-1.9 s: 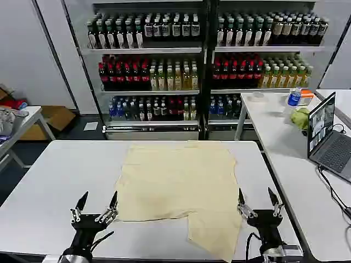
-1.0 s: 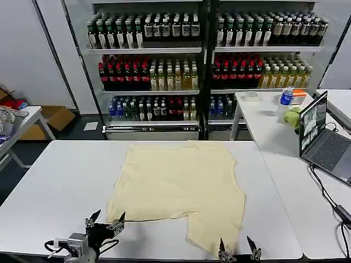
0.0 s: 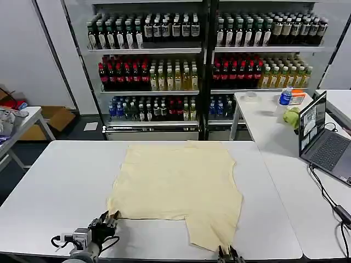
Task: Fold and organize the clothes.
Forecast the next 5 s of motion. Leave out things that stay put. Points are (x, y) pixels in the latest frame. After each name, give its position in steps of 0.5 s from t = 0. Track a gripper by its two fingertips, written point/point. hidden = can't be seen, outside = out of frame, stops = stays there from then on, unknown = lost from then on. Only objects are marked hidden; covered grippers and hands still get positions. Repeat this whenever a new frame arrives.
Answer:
pale yellow T-shirt: (182, 188) (180, 190) (178, 191) (177, 189) (176, 181) (175, 177) stops
robot's left gripper: (113, 214)/(114, 214) (115, 214)/(115, 214) (110, 213)/(110, 213) (108, 210)/(109, 210) (111, 197)/(111, 197) (114, 191)/(115, 191) (118, 188)/(119, 188) (111, 188)/(129, 188) (106, 191)/(125, 191) (104, 194)/(122, 193) (112, 196)/(112, 196)
robot's right gripper: (223, 250)/(223, 250) (223, 248)/(223, 248) (232, 237)/(232, 237) (236, 223)/(236, 223) (234, 202)/(234, 202) (229, 182)/(229, 182) (221, 172)/(221, 172) (209, 177)/(227, 172) (214, 179)/(233, 176) (220, 195)/(239, 193) (232, 201)/(232, 201)

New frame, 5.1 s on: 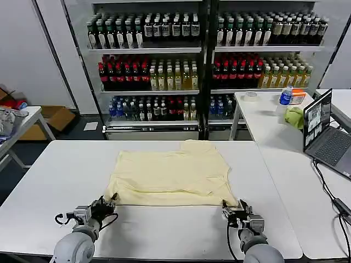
pale yellow T-shirt: (173, 176) (172, 182) (171, 187) (172, 199) (172, 205) (172, 205) (172, 205) (172, 206) (171, 206) (169, 206) (167, 206)
robot's left gripper: (112, 196)/(112, 196) (111, 198)/(111, 198) (108, 204)/(109, 204) (103, 215)/(104, 215) (83, 218)/(106, 218) (81, 194)/(102, 194) (98, 176)/(116, 176) (105, 170)/(122, 171) (110, 171)/(121, 171) (116, 174)/(117, 174) (117, 175)/(117, 175)
robot's right gripper: (231, 202)/(231, 202) (231, 204)/(231, 204) (232, 212)/(232, 212) (235, 232)/(235, 232) (229, 230)/(252, 225) (225, 195)/(245, 192) (213, 166)/(230, 164) (208, 156)/(223, 155) (209, 158)/(211, 158) (209, 161)/(209, 161) (208, 162)/(208, 162)

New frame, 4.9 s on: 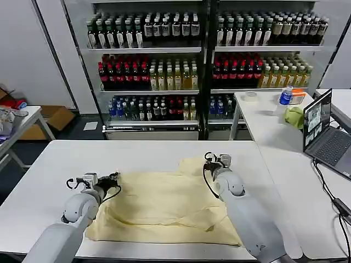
pale yellow T-shirt: (167, 206) (167, 205) (167, 204) (167, 209) (167, 212) stops
robot's left gripper: (117, 175)/(118, 175) (115, 172)/(116, 172) (111, 169)/(112, 169) (110, 176)/(111, 176) (108, 184)/(108, 184) (110, 188)/(110, 188) (111, 190)/(112, 190) stops
robot's right gripper: (208, 163)/(208, 163) (209, 155)/(209, 155) (212, 153)/(212, 153) (216, 164)/(216, 164) (225, 177)/(226, 176) (224, 181)/(242, 181) (216, 178)/(233, 180) (218, 177)/(218, 177) (217, 178)/(217, 178) (221, 172)/(221, 172) (226, 173)/(226, 173)

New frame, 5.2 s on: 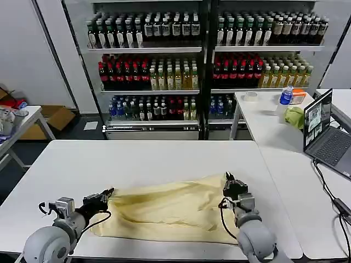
pale yellow T-shirt: (169, 212) (167, 215) (167, 217) (167, 217) (167, 217) (167, 217) (166, 217) (158, 216) (136, 213) (132, 212) (136, 211)
robot's left gripper: (113, 188)/(113, 188) (111, 192)/(112, 192) (110, 196)/(110, 196) (99, 193)/(117, 196) (94, 195)/(113, 196) (96, 205)/(115, 203) (108, 208)/(108, 208) (105, 206)/(105, 206) (81, 199)/(81, 199) (59, 186)/(60, 186) (96, 184)/(97, 184)
robot's right gripper: (227, 174)/(227, 174) (229, 186)/(229, 186) (227, 197)/(227, 197) (219, 202)/(237, 195) (222, 199)/(243, 194) (224, 202)/(245, 196) (227, 198)/(248, 193) (226, 196)/(247, 191) (225, 193)/(246, 188) (222, 192)/(243, 186) (220, 192)/(241, 187)

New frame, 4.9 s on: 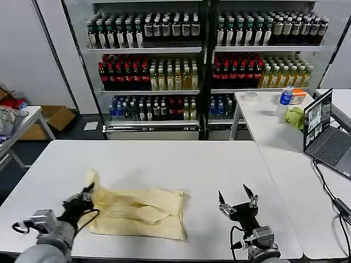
pale yellow T-shirt: (134, 210) (143, 212) (149, 213) (150, 213) (151, 214) (151, 214) (151, 214) (151, 214) (151, 214) (150, 213) (123, 208)
robot's left gripper: (91, 183)/(91, 183) (134, 192)/(134, 192) (160, 198)/(161, 198) (163, 204)/(181, 203) (143, 202)/(161, 200) (107, 202)/(124, 197) (110, 207)/(124, 200) (121, 206)/(133, 199) (130, 201)/(130, 201) (130, 202)/(130, 202) (112, 195)/(112, 195)
robot's right gripper: (220, 192)/(241, 187) (220, 192)/(240, 186) (220, 190)/(240, 184) (221, 188)/(241, 182) (220, 186)/(240, 180) (221, 186)/(241, 181) (223, 187)/(244, 182) (225, 188)/(246, 183) (225, 186)/(246, 181) (225, 185)/(246, 180) (224, 183)/(245, 178)

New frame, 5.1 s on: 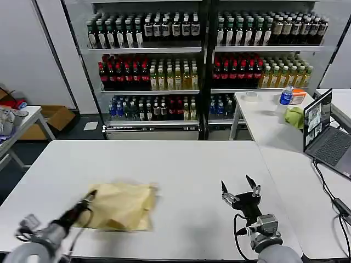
pale yellow T-shirt: (117, 207) (52, 190) (63, 202) (108, 204) (146, 194) (161, 193) (163, 193) stops
robot's left gripper: (100, 192)/(100, 192) (31, 167)/(31, 166) (75, 195)/(75, 195) (134, 202)/(134, 202) (167, 186)/(183, 187) (175, 174)/(194, 174) (124, 171)/(143, 169) (80, 177)/(102, 175) (67, 178)/(91, 176) (64, 179)/(88, 177) (63, 180)/(87, 177)
robot's right gripper: (223, 182)/(244, 177) (221, 178)/(242, 174) (222, 184)/(243, 180) (223, 190)/(245, 186) (225, 190)/(247, 185) (224, 184)/(245, 180) (219, 174)/(239, 171) (207, 175)/(226, 175) (189, 181)/(205, 184) (188, 182)/(188, 182) (189, 180)/(189, 180)

